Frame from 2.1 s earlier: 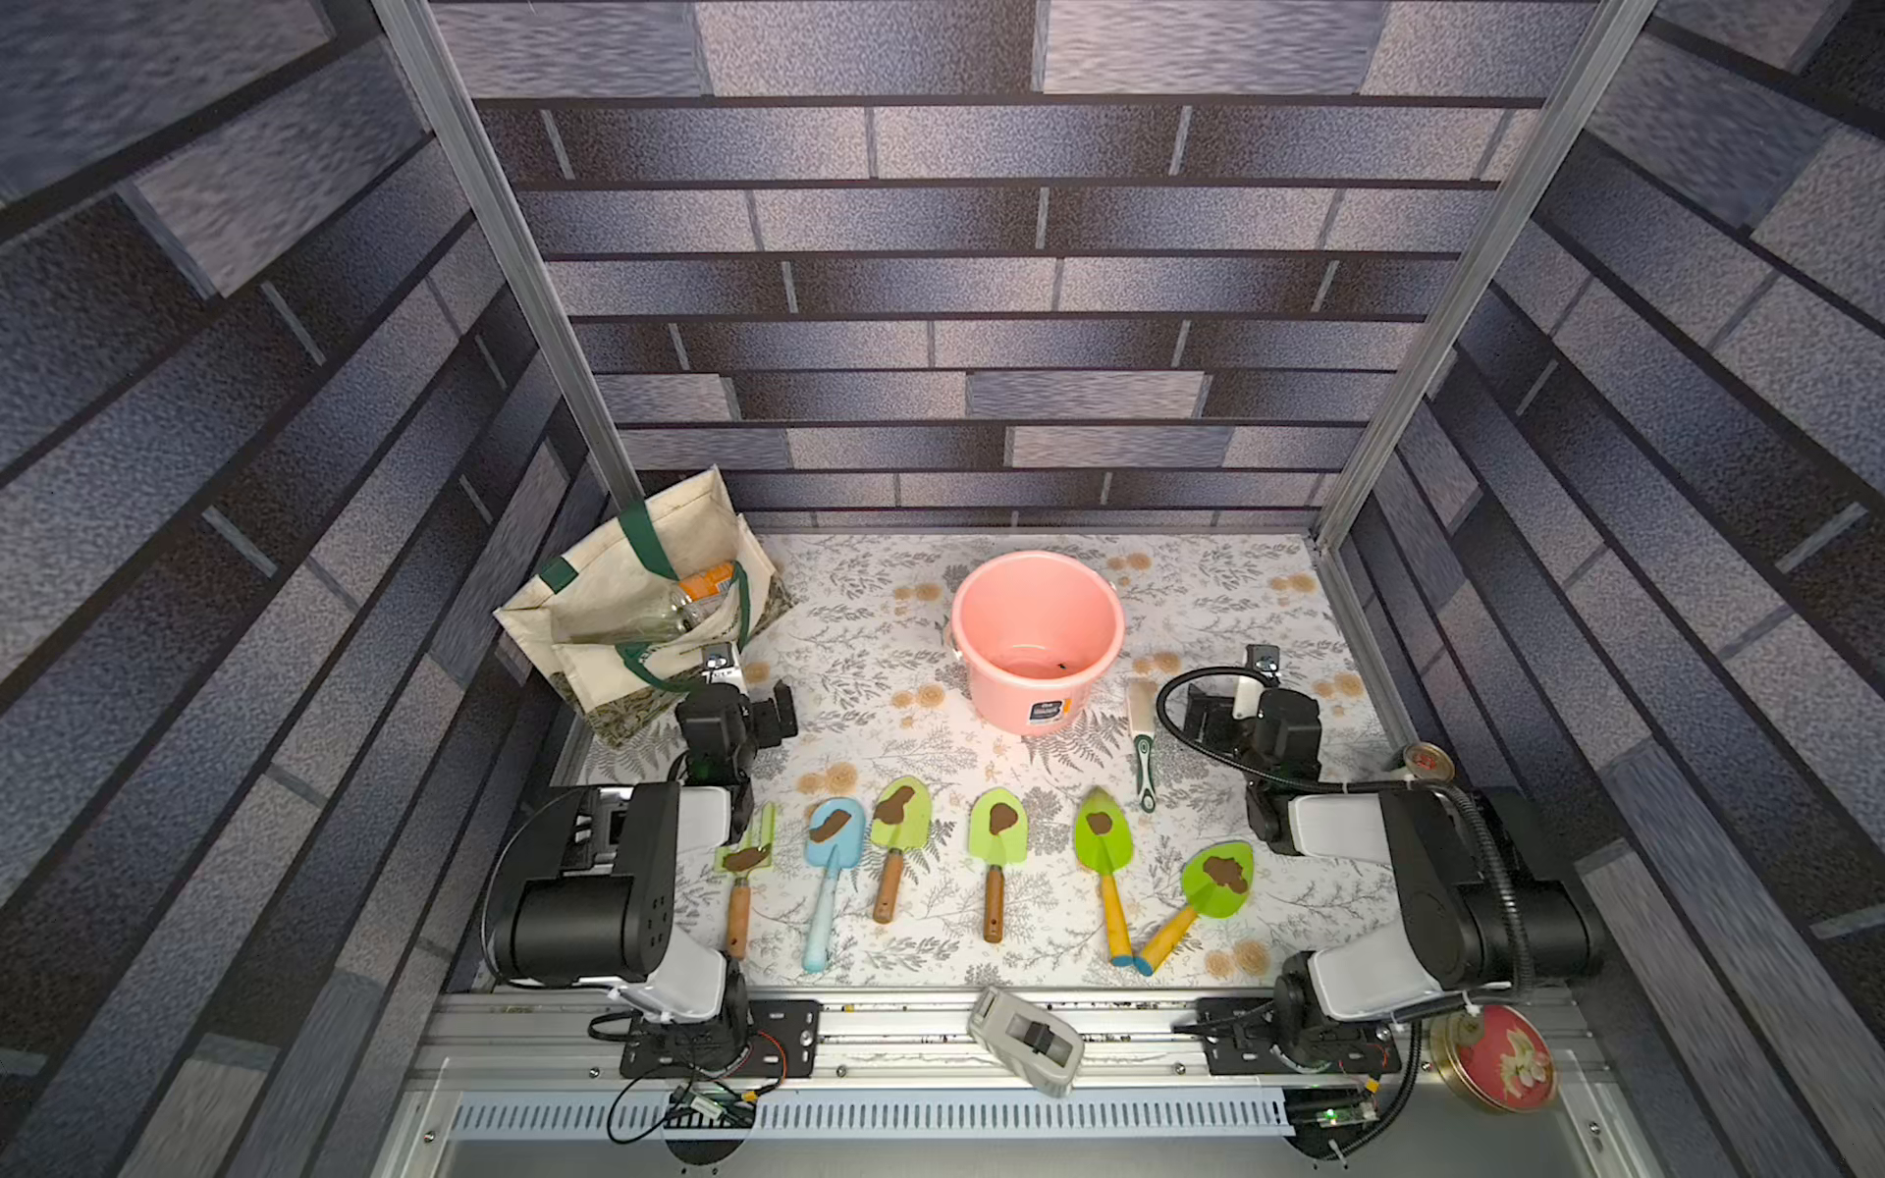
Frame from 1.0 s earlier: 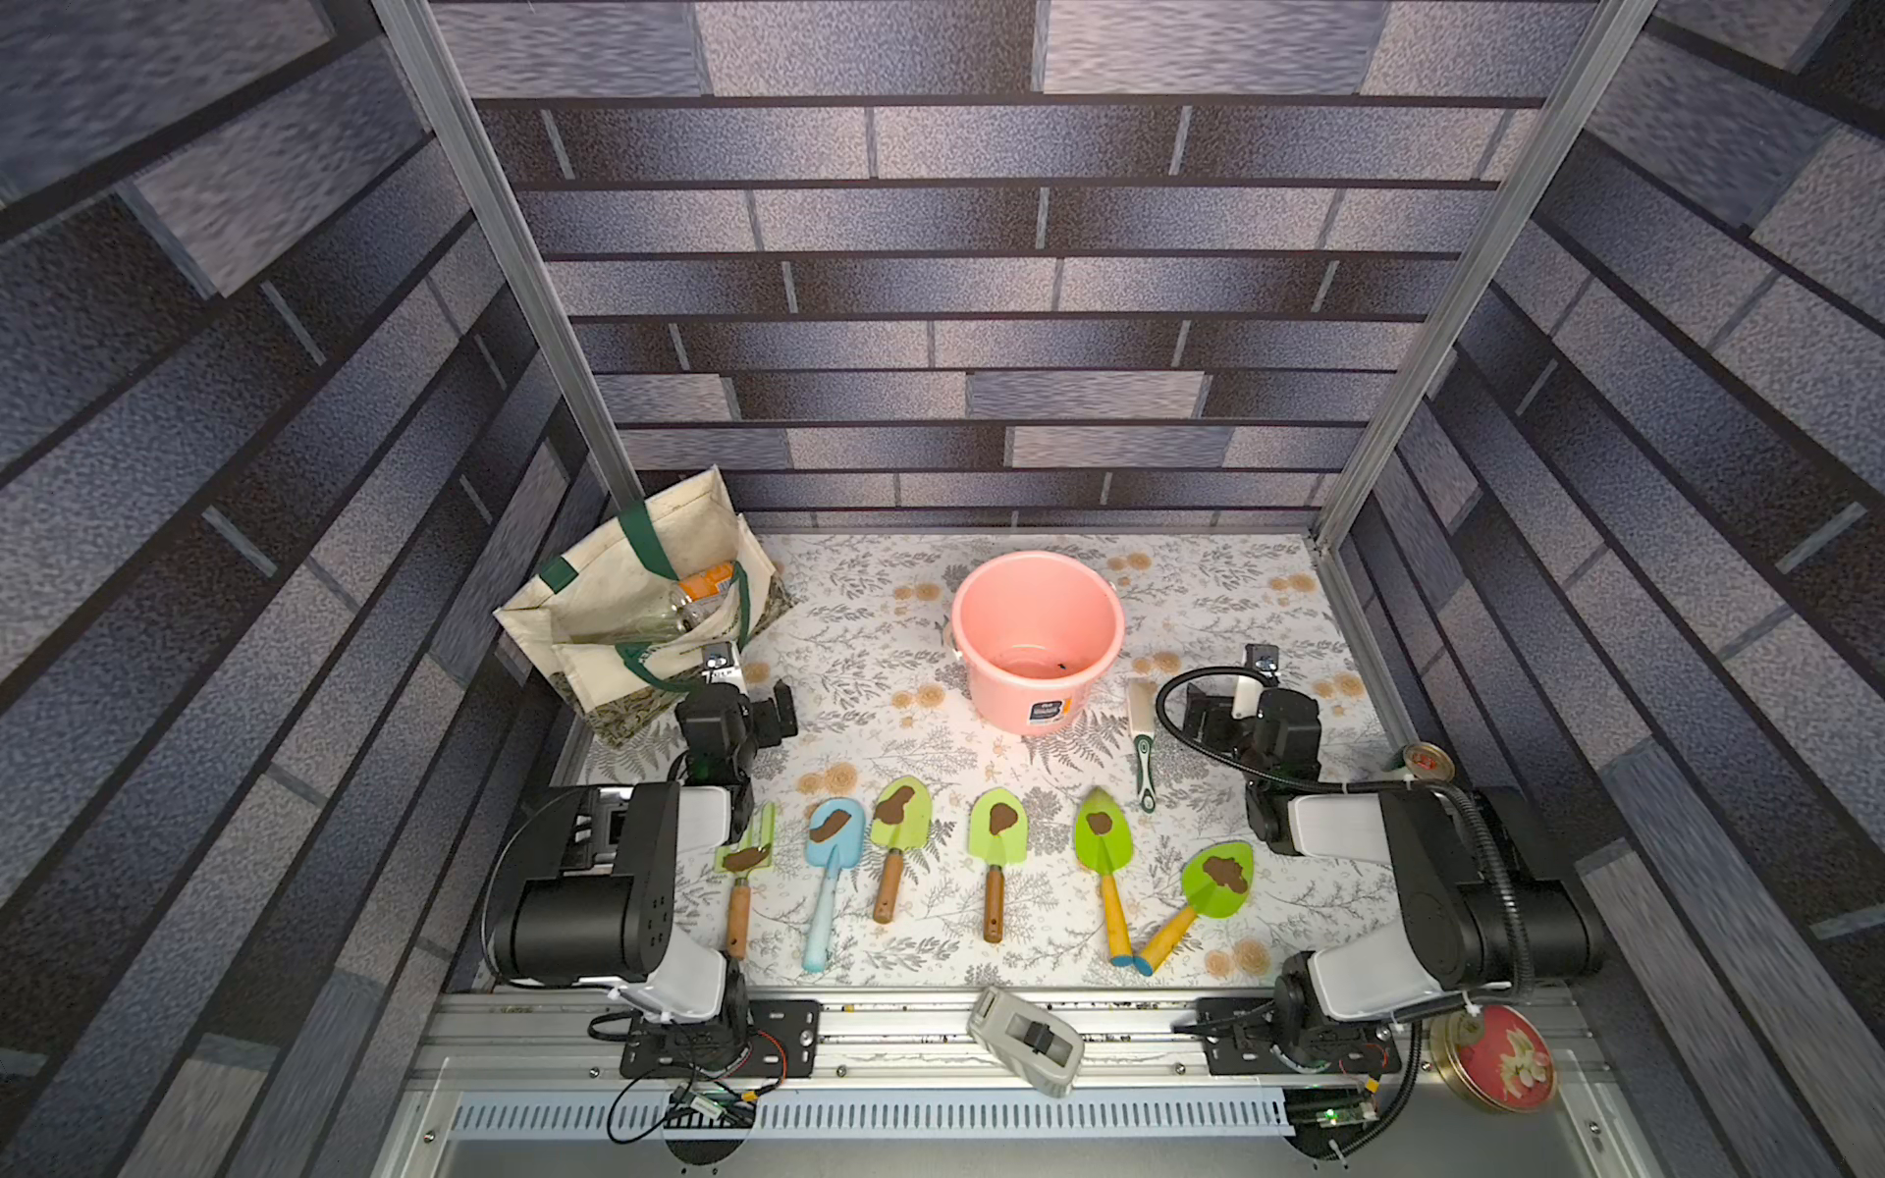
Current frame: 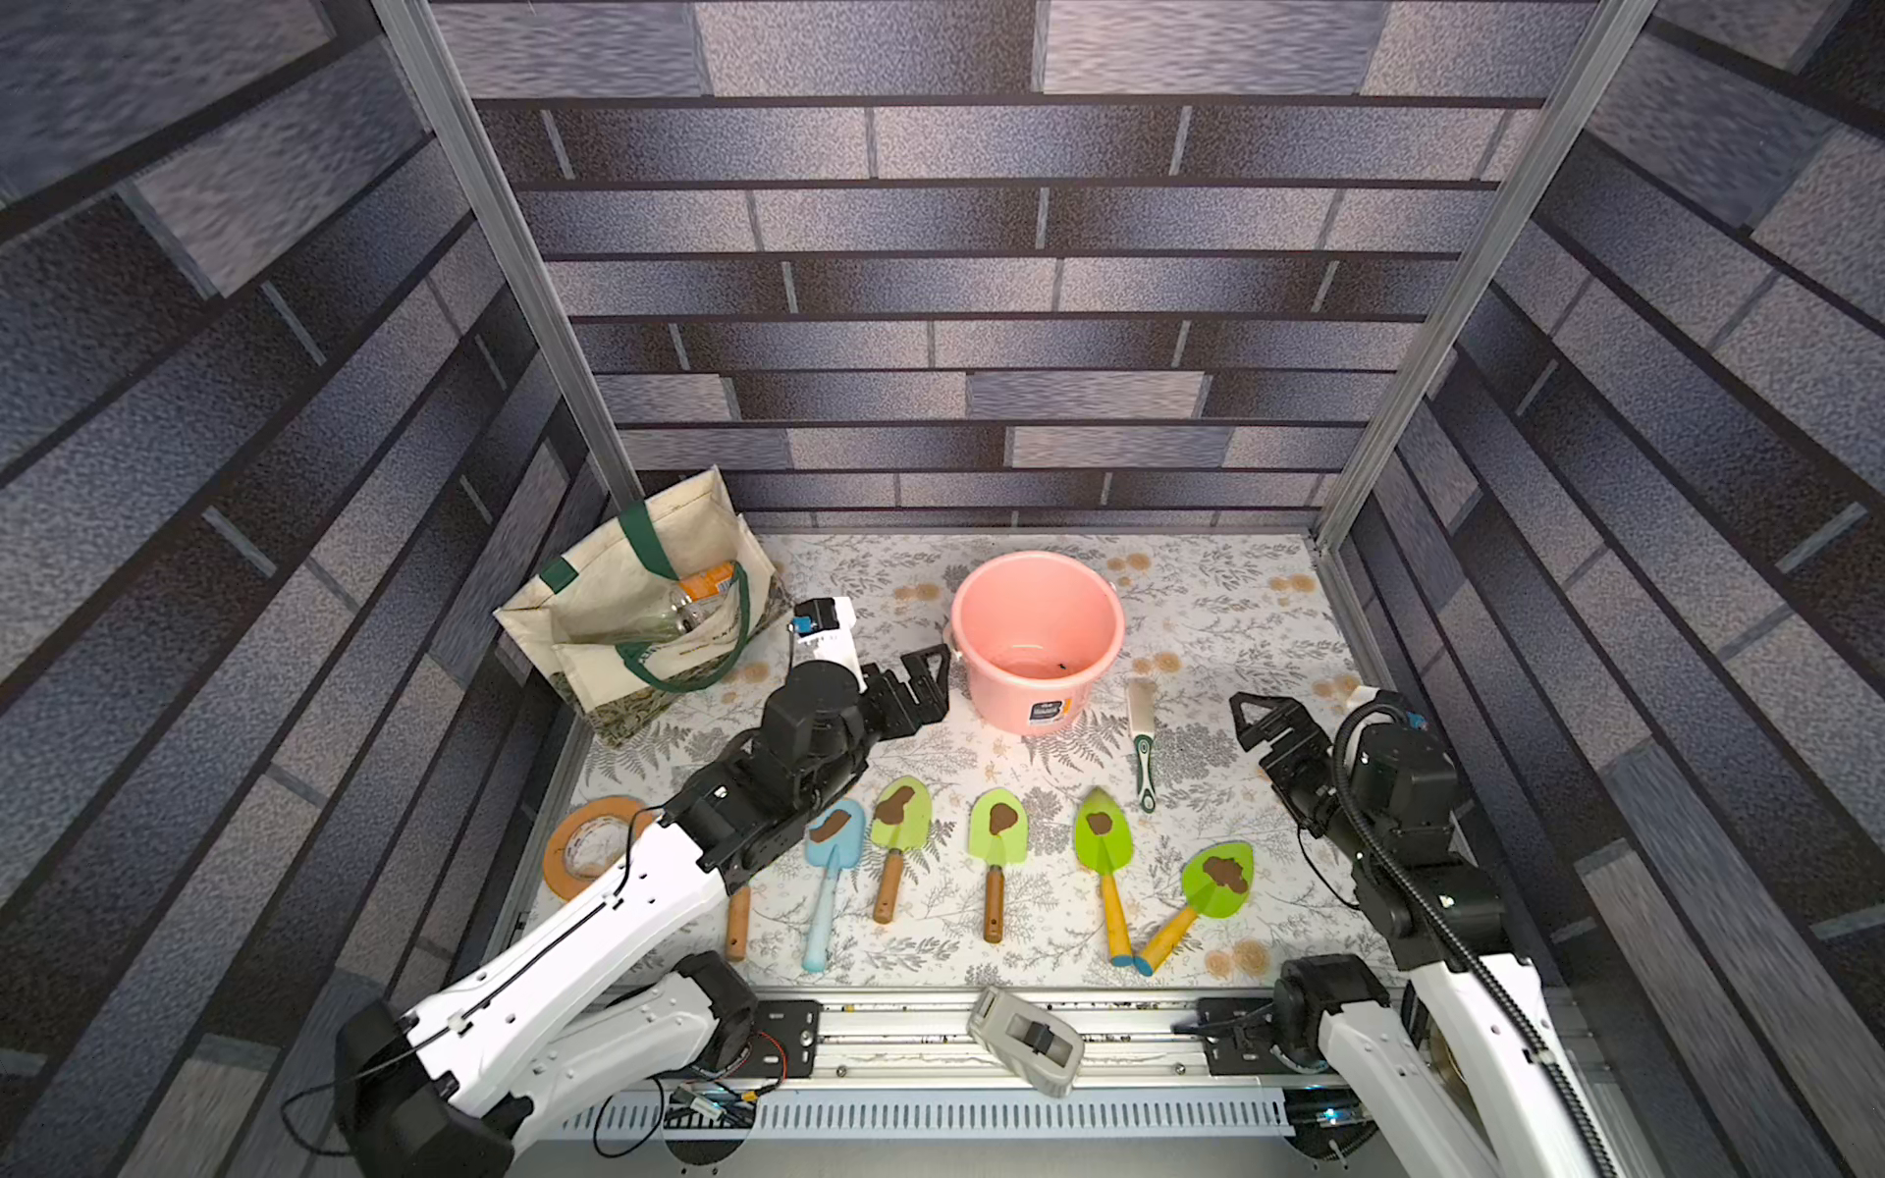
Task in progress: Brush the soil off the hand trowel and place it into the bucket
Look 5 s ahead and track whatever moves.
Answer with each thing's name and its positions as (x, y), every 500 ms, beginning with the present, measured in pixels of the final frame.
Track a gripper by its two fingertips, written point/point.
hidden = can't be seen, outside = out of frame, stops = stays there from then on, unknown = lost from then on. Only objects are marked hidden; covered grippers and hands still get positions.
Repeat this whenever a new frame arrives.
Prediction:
narrow green trowel with yellow handle: (1107, 863) (1107, 863) (1107, 863) (1107, 863) (1107, 863) (1107, 863) (1107, 863) (1103, 858) (1103, 838) (1121, 812) (1158, 793)
robot's left gripper: (877, 669)/(945, 651) (915, 681)/(983, 661) (961, 660)/(1036, 664) (900, 667)/(975, 668) (891, 688)/(966, 687) (880, 690)/(955, 684) (871, 694)/(947, 685) (865, 692)/(940, 681) (862, 657)/(936, 646) (879, 647)/(951, 640) (933, 664)/(1005, 673)
robot's right gripper: (1233, 698)/(1270, 751) (1161, 694)/(1191, 744) (1109, 691)/(1157, 713) (1089, 890)/(1155, 878) (1094, 931)/(1142, 915) (1090, 923)/(1131, 911) (1098, 927)/(1132, 919) (1110, 924)/(1127, 919) (1114, 887)/(1131, 879) (1158, 879)/(1175, 868) (1177, 861)/(1196, 851)

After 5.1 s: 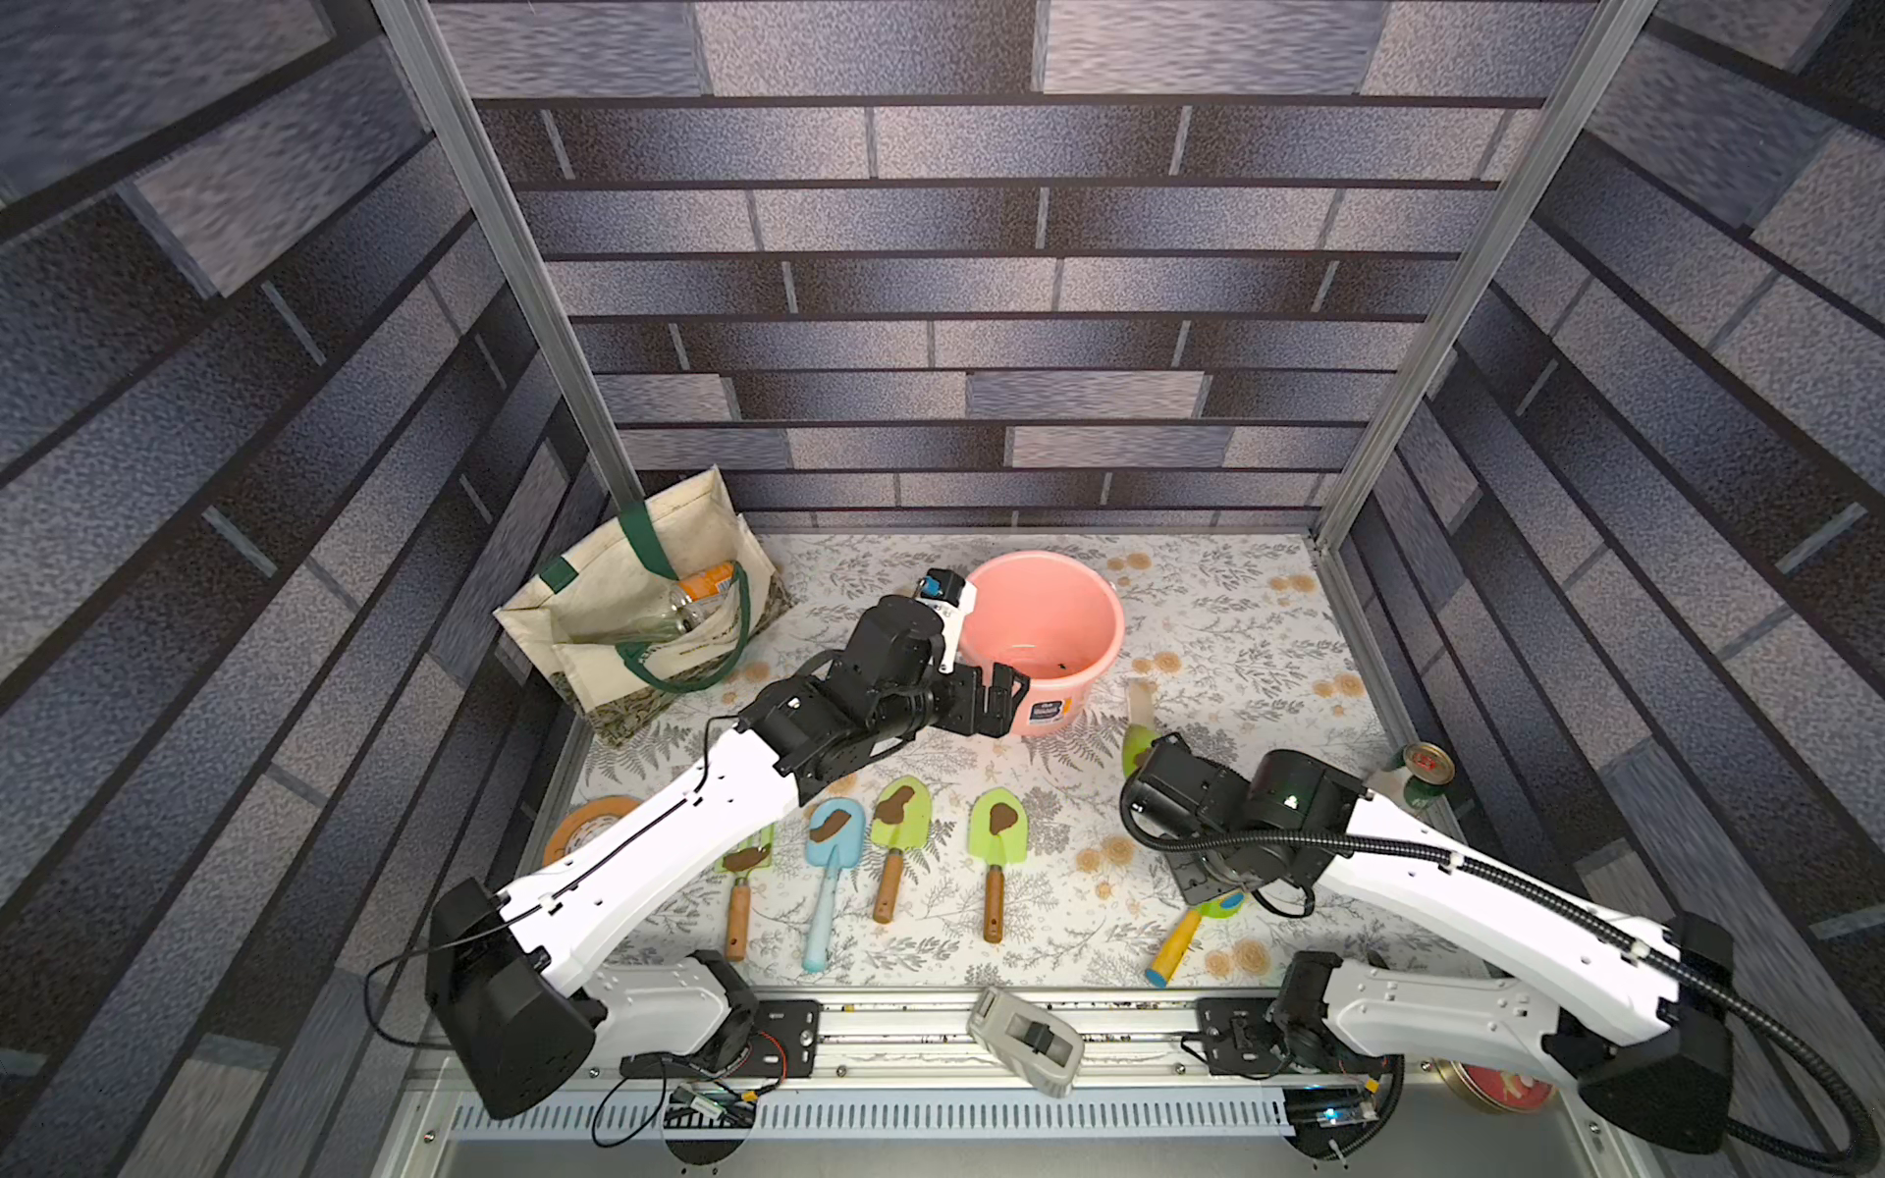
pink bucket: (1037, 639) (1037, 639) (1037, 639) (1037, 639) (1037, 639) (1037, 639) (1037, 639) (1037, 639) (1037, 639) (1030, 639) (979, 644)
white and green brush: (1143, 739) (1143, 739) (1143, 739) hidden hidden hidden hidden hidden hidden (1052, 733) (934, 690)
narrow green trowel with yellow handle: (1166, 789) (1222, 777) (1258, 750) (1274, 734) (1278, 727) (1276, 721) (1274, 714) (1270, 709) (1264, 706) (1251, 703) (1227, 696)
robot's left gripper: (955, 670)/(1028, 686) (1050, 715)/(1119, 757) (1088, 737)/(1154, 785) (1119, 732)/(1179, 773) (1110, 748)/(1159, 783) (1111, 769)/(1147, 794) (1105, 769)/(1128, 783) (1107, 778)/(1118, 785) (1104, 764)/(1115, 770) (1030, 785)/(1042, 790) (874, 737)/(884, 734)
robot's right gripper: (1193, 859)/(1212, 851) (1229, 825)/(1250, 824) (1266, 784)/(1286, 789) (1267, 768)/(1288, 774) (1276, 766)/(1296, 772) (1276, 748)/(1296, 753) (1274, 744)/(1295, 749) (1271, 747)/(1291, 752) (1266, 747)/(1286, 753) (1239, 749)/(1257, 755) (1214, 748)/(1232, 751)

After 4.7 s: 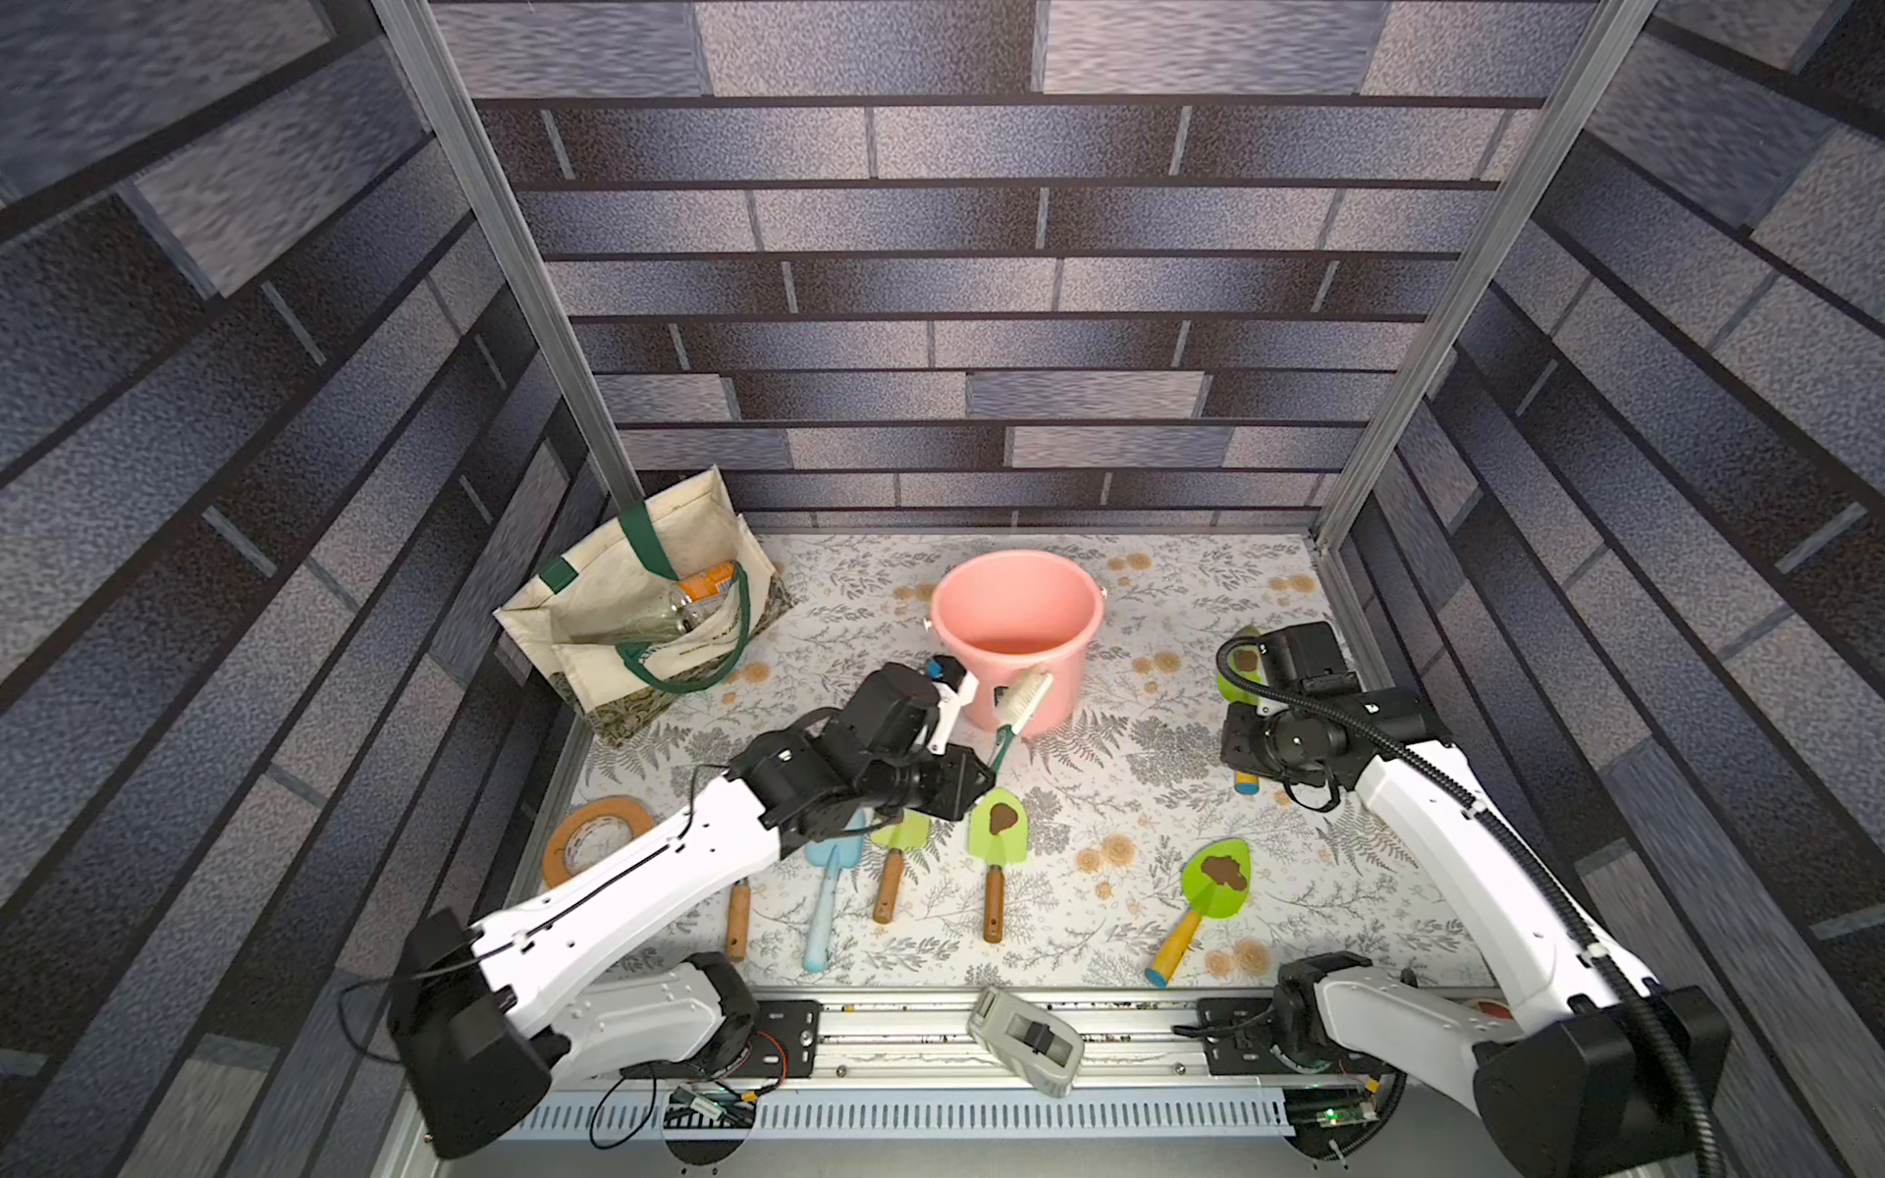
pink bucket: (1016, 639) (954, 648) (975, 677) (974, 672) (972, 668) (952, 652) (918, 630) (883, 608) stops
white and green brush: (1013, 722) (881, 669) (892, 663) (994, 742) (1096, 822) (1131, 858) (1120, 863) stops
narrow green trowel with yellow handle: (1243, 701) (1216, 692) (1216, 689) (1245, 674) (1273, 660) (1281, 657) (1275, 663) stops
robot's left gripper: (978, 777)/(990, 780) (879, 741)/(888, 738) (892, 723)/(900, 719) (1086, 752)/(1092, 751) (1122, 807)/(1131, 807) (1083, 830)/(1084, 830) (1023, 759)/(1026, 760) (986, 712)/(997, 715) (1062, 777)/(1098, 807) (1078, 848)/(1121, 881) (1085, 859)/(1123, 885)
robot's right gripper: (1230, 747)/(1249, 752) (1207, 738)/(1226, 741) (1206, 733)/(1225, 737) (1226, 712)/(1246, 715) (1268, 699)/(1289, 703) (1267, 707)/(1288, 711) (1263, 710)/(1283, 714) stops

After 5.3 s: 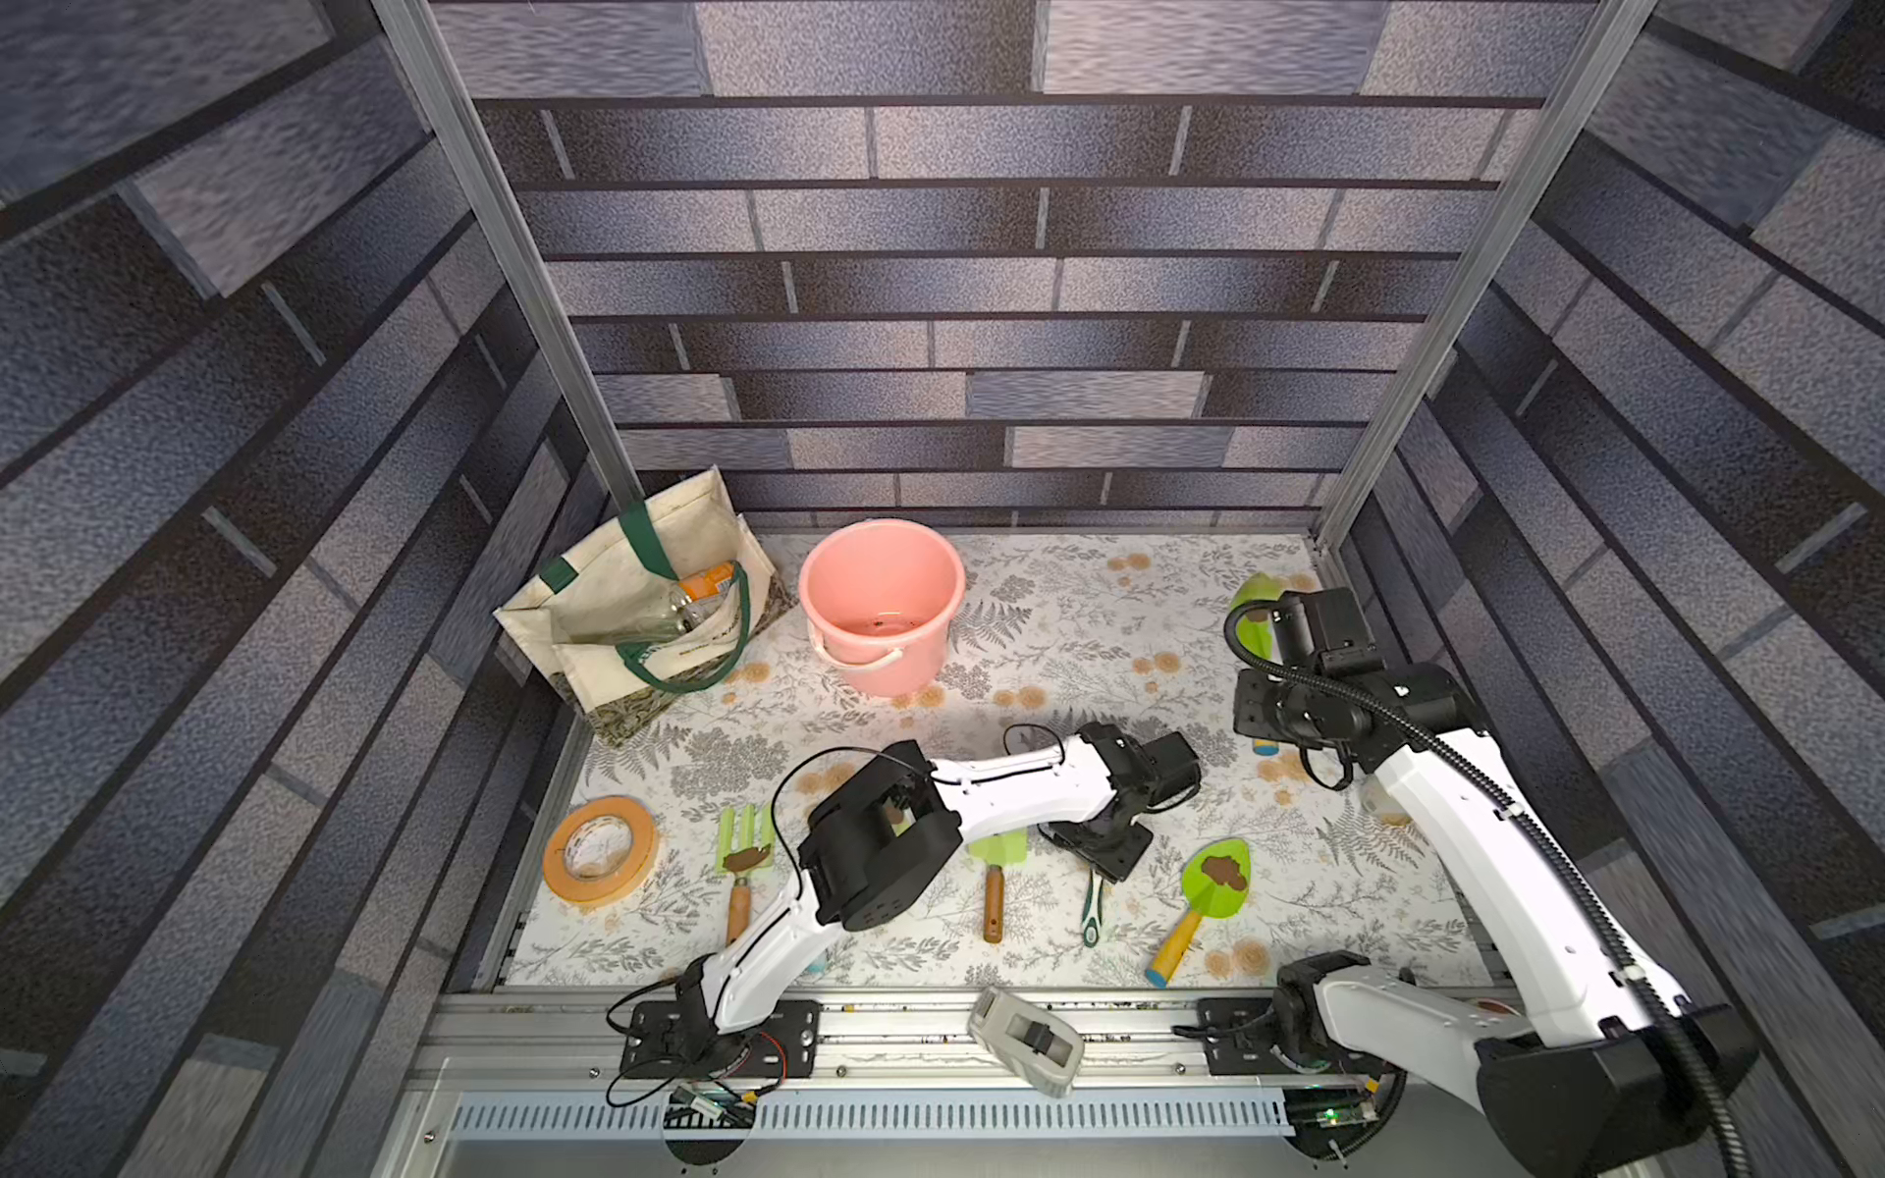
white and green brush: (1102, 860) (1070, 743) (1060, 691) (1053, 689) (1057, 689) (1058, 688) (1033, 683) (1007, 677) hidden hidden hidden
narrow green trowel with yellow handle: (1260, 654) (1242, 653) (1229, 652) (1225, 654) (1223, 654) (1221, 655) (1214, 659) (1208, 663) (1196, 660) (1196, 660) (1184, 689)
robot's left gripper: (1080, 847)/(1107, 866) (1051, 745)/(1063, 753) (1050, 702)/(1062, 709) (1014, 727)/(1044, 738) (1025, 728)/(1047, 733) (1039, 731)/(1051, 735) (1029, 725)/(1041, 731) (993, 707)/(994, 708) (958, 696)/(974, 700) (1006, 703)/(1036, 716) (975, 705)/(1010, 718)
robot's right gripper: (1249, 705)/(1269, 708) (1235, 708)/(1255, 710) (1224, 699)/(1244, 701) (1221, 700)/(1239, 702) (1220, 700)/(1239, 703) (1220, 701)/(1239, 704) (1218, 705)/(1237, 708) (1204, 709)/(1222, 711) (1193, 708)/(1211, 710) (1193, 708)/(1211, 710) (1178, 732)/(1195, 734)

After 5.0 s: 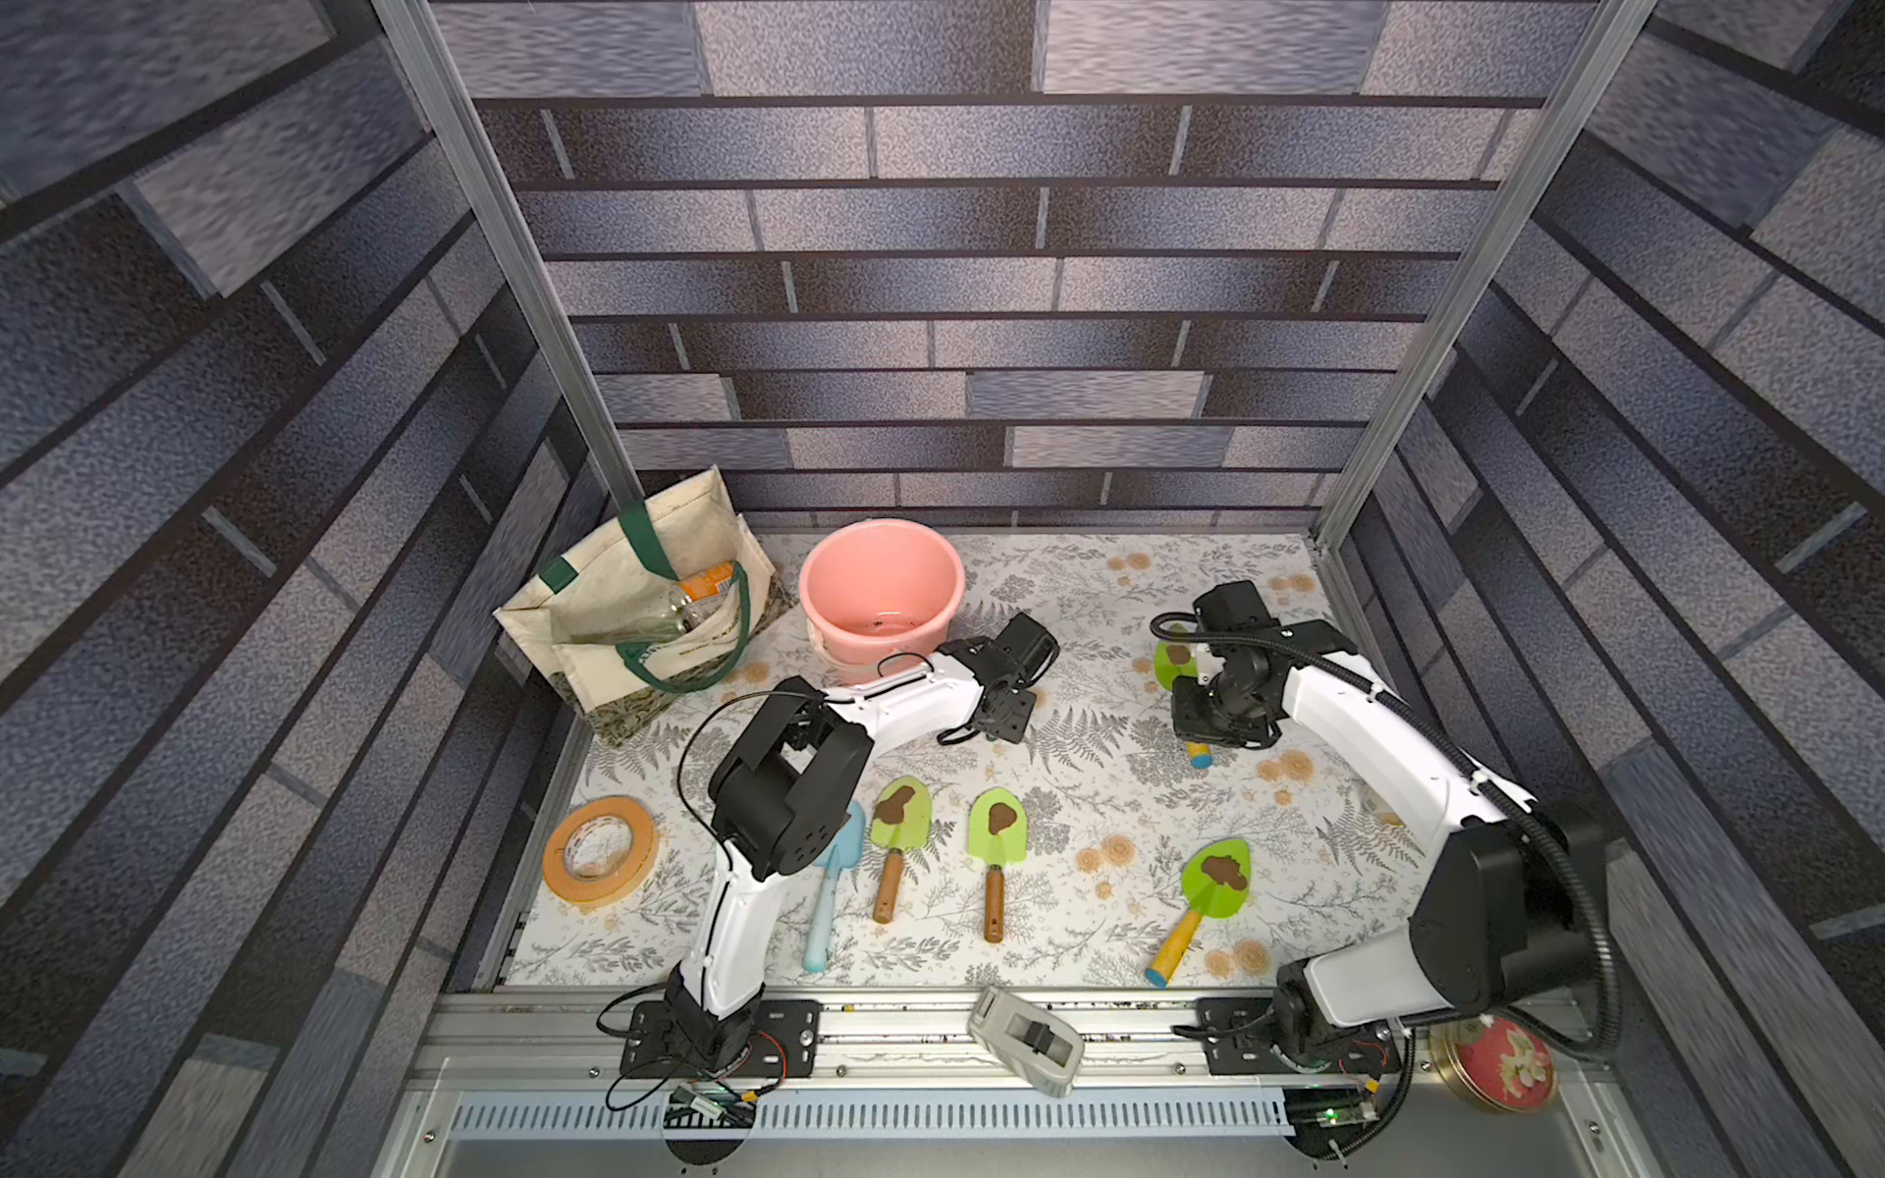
white and green brush: hidden hidden hidden (1013, 683) hidden hidden hidden (1076, 668) (1081, 658) (1084, 604) (1094, 524)
narrow green trowel with yellow handle: (1184, 689) (1142, 715) stops
robot's left gripper: (975, 705)/(1010, 718) (970, 704)/(1004, 713) (991, 713)/(1016, 721) (1001, 712)/(1013, 715) (1001, 712)/(1013, 715) (1005, 719)/(1016, 723) (1041, 695)/(1053, 700) (1054, 703)/(1066, 708) (1058, 704)/(1069, 710) (1016, 626)/(1055, 626) (1090, 607)/(1102, 602)
robot's right gripper: (1178, 732)/(1195, 734) (1137, 751)/(1154, 754) (1136, 763)/(1152, 766) (1132, 763)/(1151, 766) (1133, 761)/(1167, 767) (1127, 650)/(1175, 664) (1084, 631)/(1118, 657) (1076, 634)/(1108, 662) (1079, 634)/(1090, 645) (1087, 591)/(1096, 599) (1093, 448)/(1096, 449)

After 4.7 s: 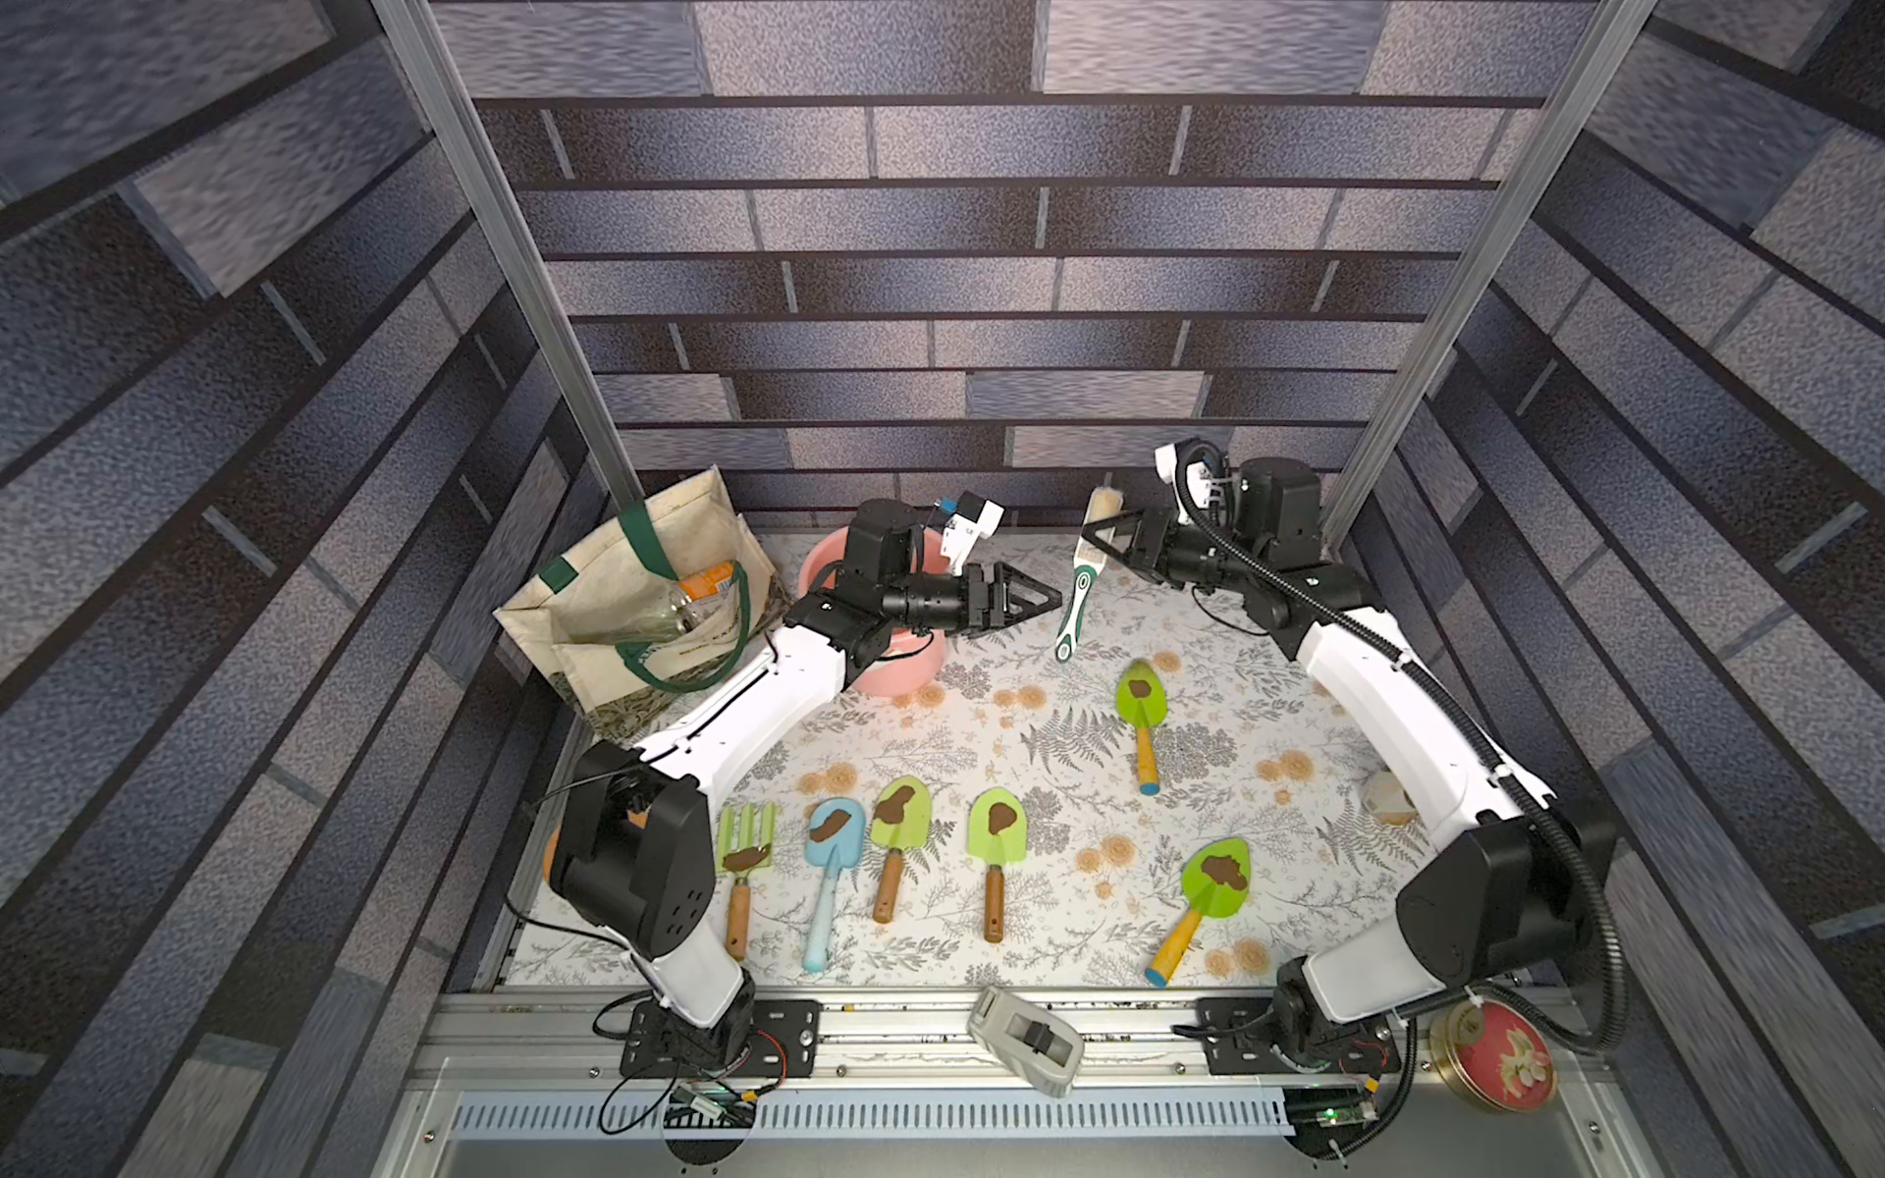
white and green brush: (1087, 562) (1101, 490) (1130, 465) (1122, 468) (1114, 511) (1121, 529) (1121, 535) (1106, 509) stops
robot's left gripper: (1038, 611)/(1062, 601) (1108, 572)/(1108, 579) (1111, 570)/(1108, 577) (1106, 555)/(1110, 557) (1074, 576)/(1083, 581) (1073, 582)/(1082, 587) (1069, 582)/(1096, 600) (1020, 566)/(1050, 574) (1044, 571)/(1085, 603) (1049, 562)/(1081, 592) (1068, 572)/(1082, 585)
robot's right gripper: (1086, 529)/(1094, 534) (1102, 433)/(1101, 432) (1134, 436)/(1130, 431) (1124, 431)/(1134, 431) (1145, 465)/(1191, 489) (1124, 487)/(1163, 510) (1123, 488)/(1137, 497) (1111, 472)/(1119, 478) (1098, 462)/(1104, 467) (1091, 493)/(1098, 499) (1090, 495)/(1098, 500)

